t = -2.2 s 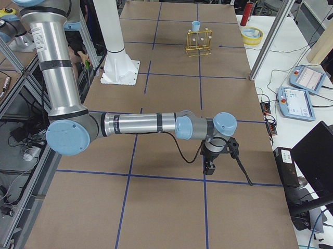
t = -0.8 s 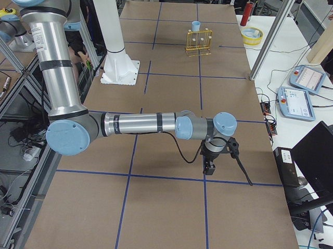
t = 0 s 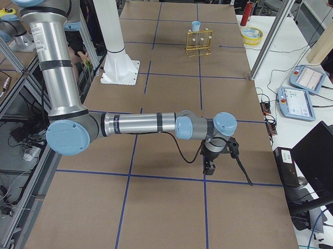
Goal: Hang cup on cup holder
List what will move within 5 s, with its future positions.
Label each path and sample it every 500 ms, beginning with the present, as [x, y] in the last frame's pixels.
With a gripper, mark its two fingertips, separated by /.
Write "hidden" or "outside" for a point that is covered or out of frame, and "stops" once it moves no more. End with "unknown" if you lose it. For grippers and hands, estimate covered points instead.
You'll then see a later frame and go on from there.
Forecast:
robot's left gripper: outside outside outside/[196, 2] [202, 1]/[201, 6] [198, 7]/[198, 11] [193, 10]/[194, 14] [191, 12]/[192, 16] [189, 14]/[190, 19] [189, 18]/[190, 23] [190, 22]/[190, 28] [189, 26]/[189, 31]

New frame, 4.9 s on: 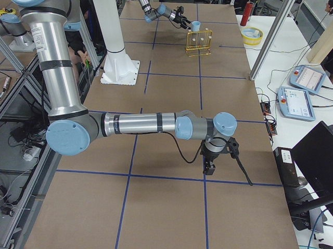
light blue cup: [196, 26] [196, 26] [196, 26] [197, 26] [197, 26] [197, 26] [198, 26] [199, 23] [199, 21] [199, 16] [197, 9]
robot's left gripper: [189, 26]/[189, 31] [189, 26]/[189, 32] [194, 26]/[194, 32] [196, 27]/[197, 32] [197, 28]/[197, 33] [196, 29]/[197, 34] [196, 30]/[197, 35] [197, 31]/[197, 35] [199, 28]/[199, 32] [198, 20]/[198, 24] [197, 15]/[196, 18]

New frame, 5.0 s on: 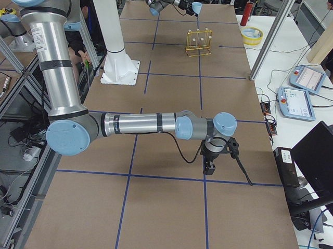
light blue cup: [197, 8] [197, 6] [198, 4] [197, 3] [194, 5] [192, 7] [191, 11] [190, 17] [190, 19] [190, 21] [191, 24]
robot's left gripper: [197, 14]/[196, 18] [198, 12]/[195, 18] [200, 5]/[197, 13] outside/[199, 6] outside/[197, 1] outside/[194, 2] [194, 6]/[192, 8] [193, 13]/[192, 14] [192, 16]/[192, 17] [193, 19]/[192, 20] [193, 21]/[192, 22]

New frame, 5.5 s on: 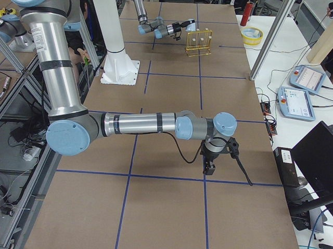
light blue cup: [191, 26] [191, 27] [191, 28] [191, 31] [189, 35] stops
robot's left gripper: [193, 23]/[192, 24] [194, 25]/[193, 26] [194, 26]/[193, 27] [194, 27]/[193, 27] [193, 27]/[192, 27] [193, 23]/[192, 25] [190, 13]/[190, 17] [187, 2]/[188, 9] outside/[187, 6] outside/[186, 4] outside/[188, 4]

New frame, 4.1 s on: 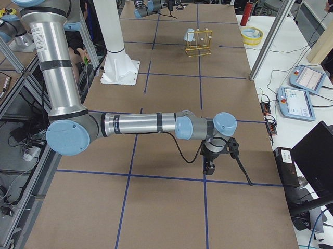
robot's left gripper: outside/[187, 6] outside/[186, 4] outside/[188, 5] outside/[189, 11] [193, 9]/[186, 17] [189, 12]/[184, 16] [182, 14]/[181, 17] [180, 10]/[179, 14] [182, 1]/[182, 6] outside/[184, 3] outside/[187, 3]

